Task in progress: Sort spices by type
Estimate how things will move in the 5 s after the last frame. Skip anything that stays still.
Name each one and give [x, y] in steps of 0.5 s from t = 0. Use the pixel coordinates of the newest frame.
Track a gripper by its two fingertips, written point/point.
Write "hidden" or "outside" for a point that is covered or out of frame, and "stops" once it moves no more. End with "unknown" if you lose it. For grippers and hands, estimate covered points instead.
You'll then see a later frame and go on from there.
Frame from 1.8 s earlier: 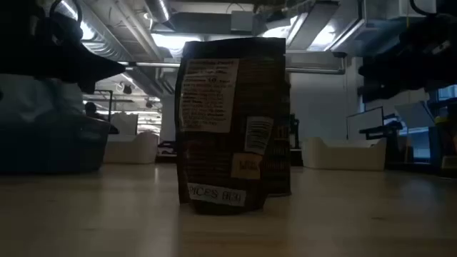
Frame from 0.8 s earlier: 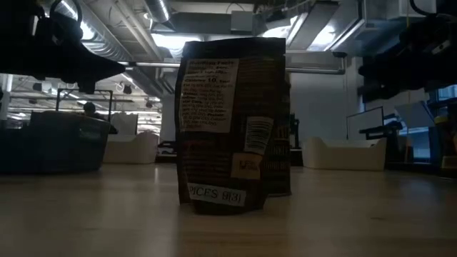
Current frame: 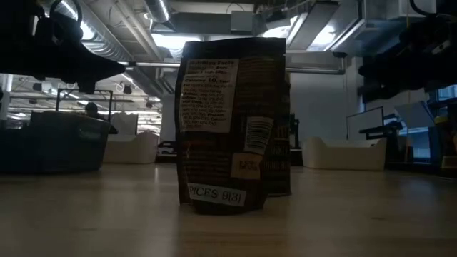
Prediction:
robot's left gripper: [124, 71]/[124, 71] [125, 67]/[124, 67] [125, 60]/[125, 60] [123, 33]/[123, 33] [124, 22]/[124, 22] [134, 24]/[134, 24] stops
robot's right gripper: [359, 73]/[358, 74] [359, 73]/[358, 74] [359, 73]/[358, 73] [358, 68]/[357, 69] [349, 76]/[349, 77] [322, 65]/[322, 65] [280, 55]/[280, 56] [263, 65]/[263, 67] [262, 75]/[260, 88] [260, 109]/[261, 116] [252, 121]/[254, 128]

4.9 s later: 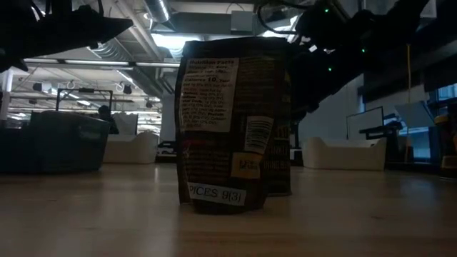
orange and black spice pouch: hidden hidden hidden hidden hidden hidden [313, 85] [320, 105] [316, 120] [315, 128] [315, 136]
robot's right gripper: [255, 120]/[256, 127] [246, 129]/[249, 136] [247, 131]/[247, 132] [250, 120]/[250, 120] [272, 85]/[272, 85] [301, 70]/[301, 70] [315, 85]/[316, 85] [321, 104]/[322, 104] [314, 116]/[315, 116] [313, 128]/[314, 128] [315, 133]/[316, 133]

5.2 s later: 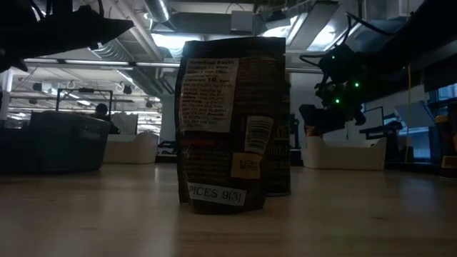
robot's left gripper: [134, 25]/[134, 25] [134, 25]/[134, 25] [134, 24]/[134, 24] [134, 24]/[134, 24] [134, 25]/[134, 24] [140, 31]/[141, 30] [187, 58]/[192, 52] [225, 67]/[232, 59] [229, 79]/[235, 74] [230, 111]/[237, 112] [232, 123]/[237, 124]
robot's right gripper: [315, 134]/[316, 134] [315, 140]/[316, 140] [312, 139]/[319, 138] [309, 110]/[318, 109] [278, 78]/[280, 83] [274, 75]/[276, 80] [263, 71]/[265, 72] [261, 62]/[263, 63] stops

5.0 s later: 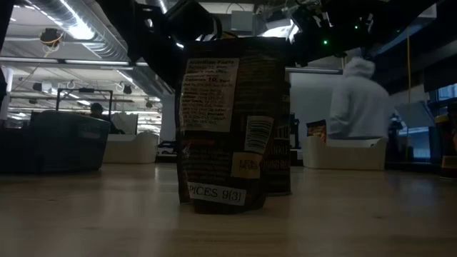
small dark spice jar: hidden hidden hidden hidden [154, 100] [148, 104] [143, 117] [142, 131] [139, 138] [137, 142] [136, 143]
robot's left gripper: [232, 123]/[237, 124] [233, 124]/[236, 124] [218, 93]/[223, 93] [186, 72]/[195, 74] [158, 84]/[169, 87] [141, 92]/[153, 95] [140, 106]/[152, 109] [138, 122]/[150, 126] [138, 129]/[150, 133] [137, 126]/[151, 131] [142, 119]/[156, 124]

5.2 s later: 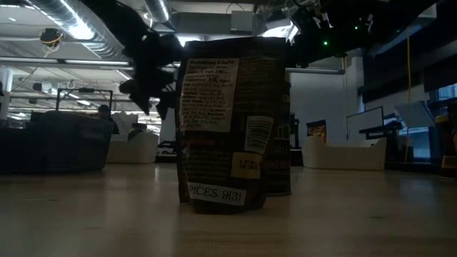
robot's left gripper: [150, 113]/[163, 118] [176, 85]/[188, 88] [195, 77]/[206, 75] [222, 64]/[217, 54] [228, 76]/[215, 61] [234, 83]/[217, 65] [231, 92]/[215, 78] [237, 109]/[220, 99] [235, 109]/[219, 98] [233, 109]/[223, 100] [216, 89]/[211, 79]

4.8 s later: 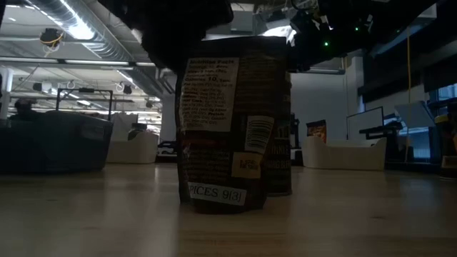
small dark spice jar: hidden [185, 86] [171, 86] [151, 87] [138, 91] [135, 105] [136, 124] [132, 135] [131, 140] stops
robot's left gripper: [227, 103]/[219, 92] [203, 74]/[202, 68] [176, 66]/[180, 65] [151, 72]/[158, 76] [139, 79]/[148, 83] [138, 100]/[149, 103] [135, 116]/[146, 119] [133, 128]/[145, 130] [132, 128]/[146, 131] [141, 113]/[156, 116] [164, 95]/[177, 96]

